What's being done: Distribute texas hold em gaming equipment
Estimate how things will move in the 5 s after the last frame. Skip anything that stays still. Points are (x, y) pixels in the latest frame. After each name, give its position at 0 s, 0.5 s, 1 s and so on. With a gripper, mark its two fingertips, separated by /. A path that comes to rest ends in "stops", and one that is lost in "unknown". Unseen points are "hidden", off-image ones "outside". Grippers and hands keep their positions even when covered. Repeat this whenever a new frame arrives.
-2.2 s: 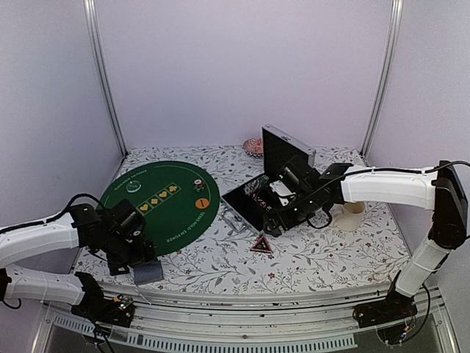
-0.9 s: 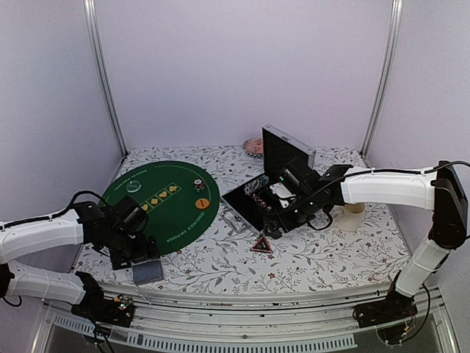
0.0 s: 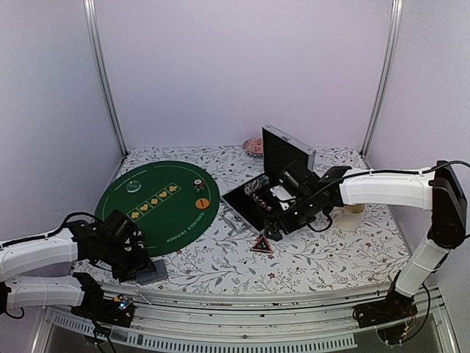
blue-backed card deck: (151, 272) (167, 268) (178, 265) (183, 265) (184, 265) (184, 265) (184, 265) (184, 264) (184, 263) (185, 263) (188, 258)
blue-backed playing card: (151, 271) (167, 266) (178, 264) (183, 263) (183, 263) (183, 263) (183, 263) (183, 263) (184, 262) (185, 261) (188, 256)
robot's left gripper: (139, 277)/(155, 269) (155, 270)/(170, 262) (170, 270)/(186, 264) (162, 263)/(187, 258) (175, 231)/(196, 244) (175, 244)/(185, 268) (174, 253)/(181, 277) (175, 255)/(183, 278) (176, 257)/(183, 278) (178, 259)/(182, 276) (180, 257)/(183, 272)

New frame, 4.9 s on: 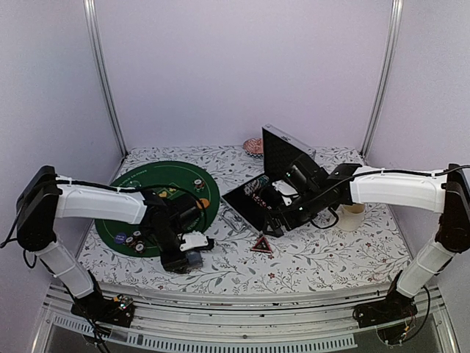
blue-backed card deck: (187, 262) (198, 227) (200, 216) stops
blue-backed playing card: (187, 260) (198, 225) (200, 214) stops
robot's left gripper: (180, 258)/(183, 273) (189, 230)/(193, 245) (190, 215)/(195, 231) (190, 211)/(195, 228) (190, 211)/(194, 227) (189, 211)/(194, 226) (189, 211)/(194, 226) (190, 210)/(195, 226) (191, 208)/(199, 235) (195, 212)/(200, 229) (195, 212)/(200, 227)
robot's right gripper: (264, 231)/(288, 221) (256, 212)/(274, 212) (228, 203)/(239, 209) (208, 206)/(217, 213) (204, 209)/(213, 216) (208, 208)/(217, 212) (207, 207)/(214, 211) (207, 209)/(209, 211) (208, 211)/(209, 212) (208, 211)/(209, 212) (208, 211)/(212, 214)

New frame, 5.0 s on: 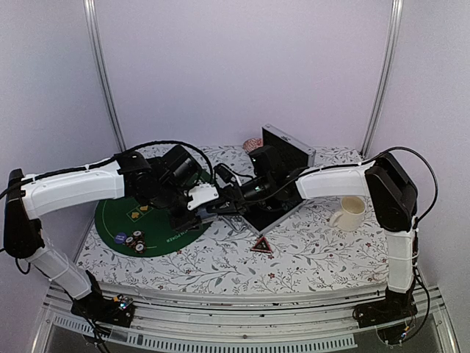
blue-backed card deck: (201, 215) (201, 215) (201, 215) (201, 215) (200, 215) (200, 215) (199, 216) (198, 217) (198, 218) (199, 228) (207, 250)
blue-backed playing card: (202, 212) (202, 212) (202, 212) (202, 211) (203, 210) (206, 210) (210, 209) (217, 206) (226, 200) (239, 193) (248, 189)
blue-backed playing card: hidden hidden hidden hidden hidden hidden hidden hidden (198, 216) (199, 226) (207, 248)
robot's left gripper: (195, 212)/(200, 227) (195, 212)/(199, 226) (195, 212)/(199, 226) (195, 212)/(199, 226) (194, 212)/(199, 226) (193, 213)/(198, 227) (192, 215)/(197, 228) (191, 216)/(195, 229) (190, 216)/(195, 230) (194, 227)/(198, 240) (202, 249)/(205, 263)
robot's right gripper: (208, 211)/(212, 214) (214, 207)/(218, 209) (207, 205)/(214, 208) (212, 209)/(218, 212) (215, 206)/(218, 207) (217, 205)/(217, 205) (223, 201)/(223, 201) (227, 196)/(228, 196) (237, 190)/(237, 190) (254, 184)/(255, 184) (260, 182)/(260, 183)

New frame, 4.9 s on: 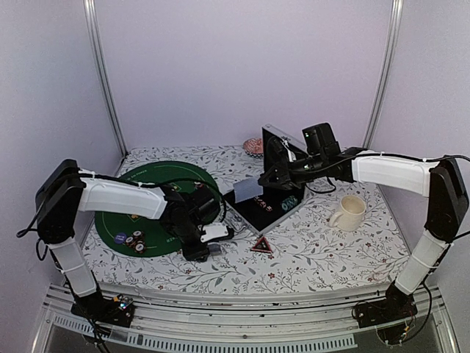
blue-backed playing card: (248, 189) (248, 190) (250, 189) (243, 182) (236, 175) (222, 160) (190, 163) (163, 172) (149, 177) (148, 188) (180, 201)
robot's left gripper: (201, 247)/(205, 261) (204, 248)/(208, 270) (207, 229)/(212, 257) (211, 169)/(218, 182) (218, 169)/(220, 175) (218, 171)/(218, 171) (178, 160)/(178, 160) (159, 166)/(159, 166) (141, 173)/(141, 173) (143, 188)/(143, 188) (175, 198)/(175, 198)
robot's right gripper: (260, 182)/(260, 183) (260, 184)/(261, 184) (262, 181)/(262, 181) (260, 165)/(261, 165) (251, 168)/(251, 168) (250, 169)/(252, 164) (260, 164)/(272, 157) (260, 166)/(273, 160) (261, 169)/(274, 163) (260, 171)/(274, 165) (260, 173)/(274, 167)

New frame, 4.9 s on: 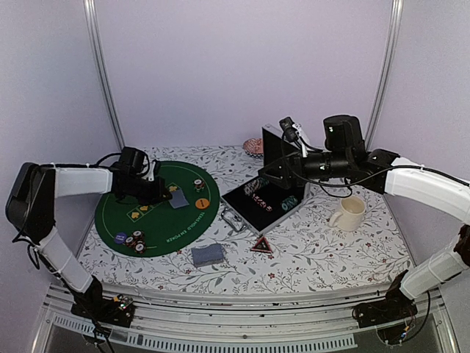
blue-backed playing card: (177, 199) (193, 213) (198, 219) stops
robot's left gripper: (171, 197)/(171, 197) (186, 211)/(186, 211) (189, 218)/(191, 217) (176, 212)/(194, 209) (180, 239)/(204, 244) (176, 245)/(201, 253) (174, 246)/(199, 254) (180, 254)/(194, 257) (187, 254)/(195, 255) (191, 255)/(191, 255) (184, 253)/(196, 253)
robot's right gripper: (259, 173)/(273, 167) (258, 176)/(273, 170) (258, 176)/(273, 170) (258, 178)/(273, 172) (248, 195)/(263, 189) stops

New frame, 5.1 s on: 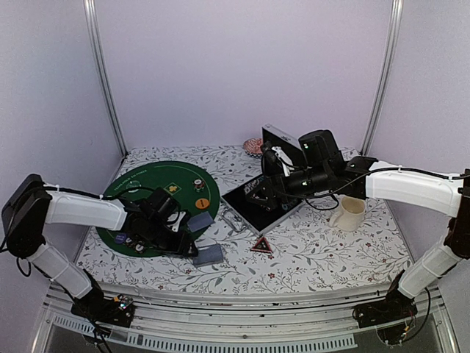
blue-backed playing card: (206, 254) (206, 254) (204, 254) (203, 254) (203, 254) (203, 254) (202, 253) (201, 245) (168, 223) (132, 225) (109, 226)
robot's left gripper: (183, 253)/(197, 254) (185, 250)/(201, 252) (178, 252)/(195, 255) (178, 257)/(194, 259) (185, 258)/(194, 256) (187, 259)/(191, 258) (187, 257)/(187, 257) (188, 244)/(188, 244) (147, 213)/(147, 213) (104, 218)/(104, 218) (101, 230)/(101, 230)

